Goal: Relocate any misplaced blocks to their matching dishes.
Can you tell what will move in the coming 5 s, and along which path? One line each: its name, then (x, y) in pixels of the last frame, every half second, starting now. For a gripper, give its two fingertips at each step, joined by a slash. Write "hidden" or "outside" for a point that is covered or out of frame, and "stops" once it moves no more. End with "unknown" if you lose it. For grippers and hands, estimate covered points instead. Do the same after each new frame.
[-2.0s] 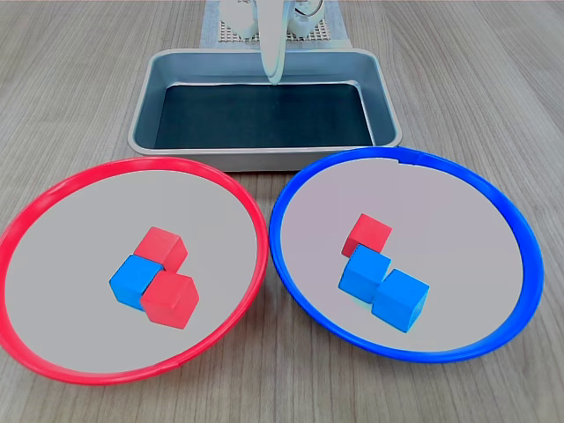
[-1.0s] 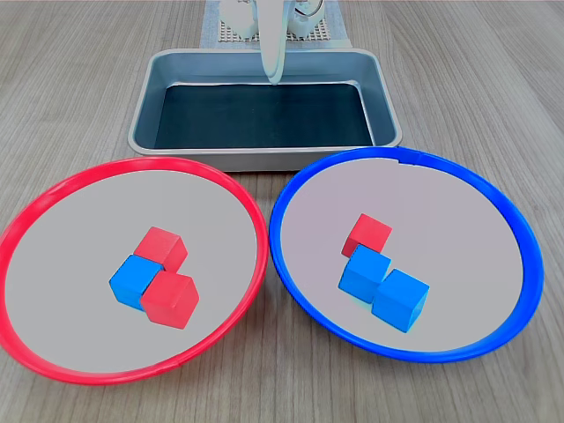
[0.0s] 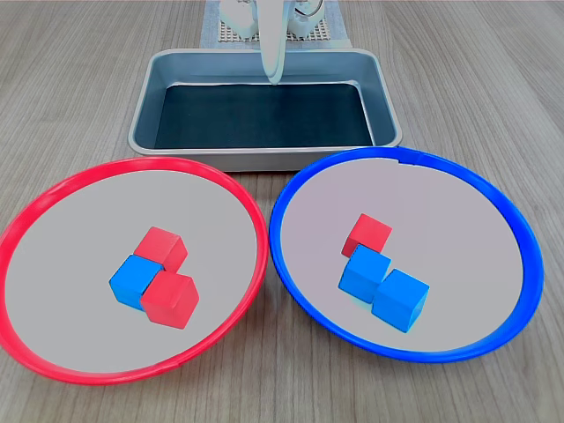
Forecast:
red cube: (367, 236) (367, 236) (367, 236) (367, 236) (367, 236) (367, 236) (367, 236) (367, 236) (367, 236) (364, 236) (359, 223)
white robot gripper: (271, 77)/(275, 83) (271, 77)/(275, 83) outside outside outside (285, 115)/(329, 123) (300, 157)/(356, 163) (324, 226)/(401, 232) (329, 233)/(404, 250) (329, 239)/(389, 252) (331, 229)/(381, 241)

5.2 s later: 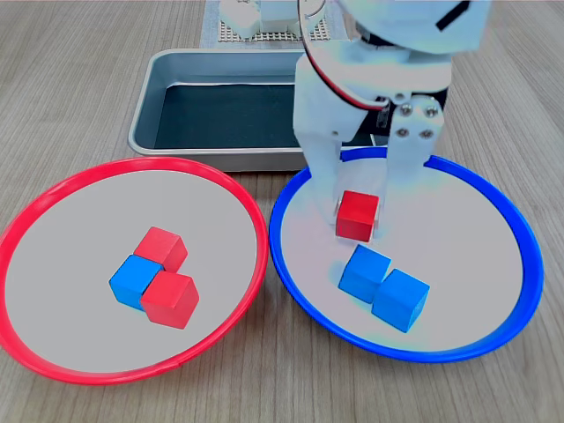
red cube: (357, 216) (234, 171) (176, 200) (187, 240) (184, 257) stops
red cube: (161, 250) (161, 250) (161, 250) (161, 250) (154, 248) stops
white robot gripper: (332, 222)/(378, 234) (213, 179)/(259, 196) (158, 199)/(201, 228) (165, 238)/(213, 265) (171, 246)/(220, 271) (134, 239)/(170, 265) (79, 244)/(112, 262) (49, 268)/(86, 287) (34, 296)/(75, 323) (69, 306)/(109, 333) (97, 308)/(139, 337)

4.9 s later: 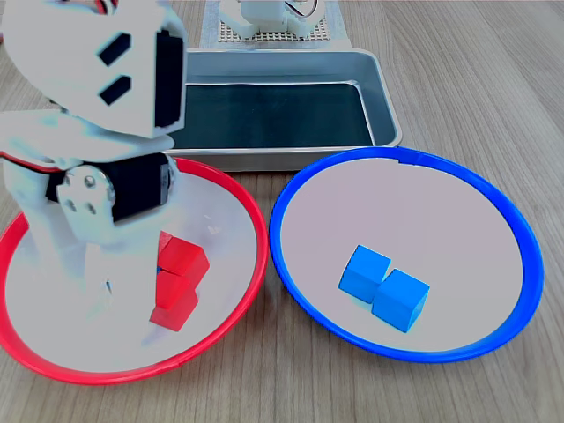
red cube: (182, 262) (187, 249) (190, 237) (188, 228) stops
blue cube: (133, 285) (134, 283) (134, 282) (134, 281) (133, 281) (132, 281) (126, 282) (124, 236) (398, 183) (387, 226) (395, 246)
red cube: (168, 300) (176, 284) (183, 269) (183, 261) stops
white robot gripper: (95, 313)/(135, 340) (103, 294)/(149, 326) (110, 278)/(161, 314) (113, 272)/(162, 308) (113, 276)/(158, 310) (113, 273)/(157, 306) (110, 271)/(150, 304) (109, 225)/(154, 266) (374, 182)/(422, 207) (369, 204)/(411, 241) (372, 227)/(421, 268)

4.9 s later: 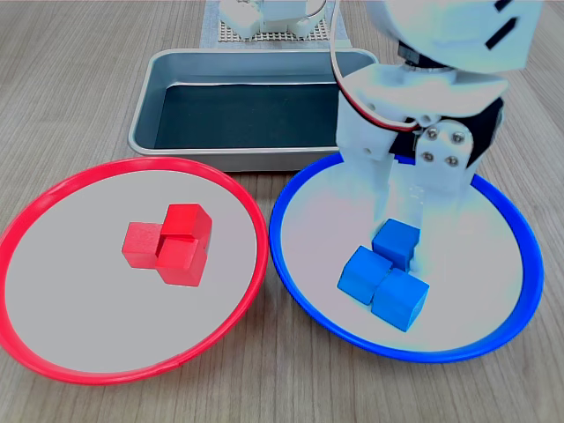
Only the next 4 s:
white robot gripper: (375, 225)/(420, 267) (360, 237)/(422, 271) (315, 141)/(351, 144) (260, 58)/(264, 61) (255, 24)/(259, 37) (258, 63)/(263, 71) (259, 72)/(264, 79) stops

